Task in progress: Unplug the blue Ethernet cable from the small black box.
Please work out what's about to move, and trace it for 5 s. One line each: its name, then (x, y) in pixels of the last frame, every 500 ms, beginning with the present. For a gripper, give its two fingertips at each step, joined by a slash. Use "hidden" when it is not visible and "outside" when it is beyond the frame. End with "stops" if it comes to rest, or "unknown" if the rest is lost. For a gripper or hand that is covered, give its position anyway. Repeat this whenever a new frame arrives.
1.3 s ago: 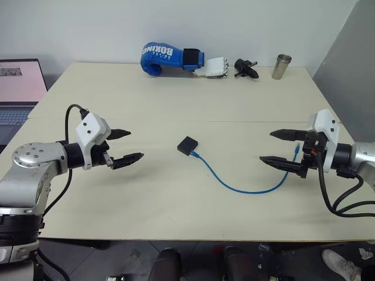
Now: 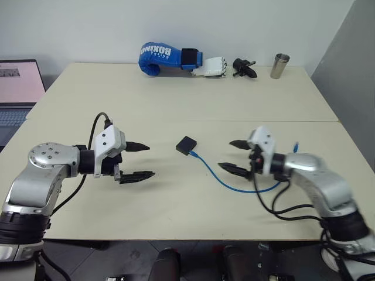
small black box: (187, 145) (187, 145) (185, 146) (187, 140) (183, 142) (178, 147) (179, 147) (180, 149) (182, 155) (183, 159) (182, 159)
blue Ethernet cable: (248, 177) (248, 177) (248, 177) (255, 173) (256, 170) (255, 169) (255, 169) (256, 170) (257, 173) stops
left gripper: (150, 148)/(155, 173) (147, 149)/(153, 173) (148, 150)/(153, 174) (155, 150)/(161, 170) (174, 149)/(177, 160) (183, 150)/(185, 155) (183, 154)/(185, 157) (184, 157)/(186, 159) (185, 162)/(184, 166) (184, 165)/(183, 171) (184, 165)/(183, 172)
right gripper: (229, 143)/(218, 163) (202, 147)/(189, 164) (195, 152)/(190, 160) (200, 146)/(198, 150) (199, 146)/(199, 151) (196, 148)/(197, 154) (197, 149)/(197, 155) (197, 151)/(197, 164) (201, 155)/(200, 170) (199, 159)/(196, 171) (193, 160)/(191, 170)

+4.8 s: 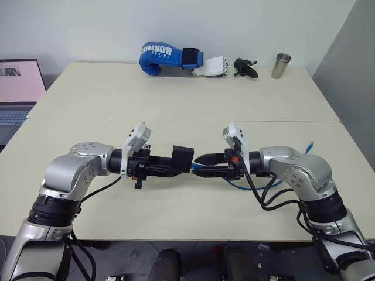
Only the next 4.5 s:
small black box: (182, 159) (182, 159) (182, 160) (178, 160) (168, 145) (172, 132) (157, 125) (150, 133) stops
blue Ethernet cable: (255, 175) (255, 176) (255, 177) (256, 178) (268, 175) (274, 169) stops
left gripper: (184, 165)/(183, 172) (184, 165)/(183, 172) (183, 166)/(182, 172) (179, 166)/(178, 173) (171, 151)/(170, 157) (174, 136)/(176, 142) (158, 128)/(162, 133) (148, 134)/(157, 139) (140, 137)/(154, 144) (133, 141)/(146, 149)
right gripper: (194, 160)/(191, 171) (194, 162)/(191, 169) (194, 165)/(191, 170) (198, 165)/(196, 170) (220, 148)/(217, 151) (225, 135)/(216, 143) (211, 131)/(200, 146) (204, 132)/(193, 149) (208, 131)/(198, 149) (215, 129)/(204, 148)

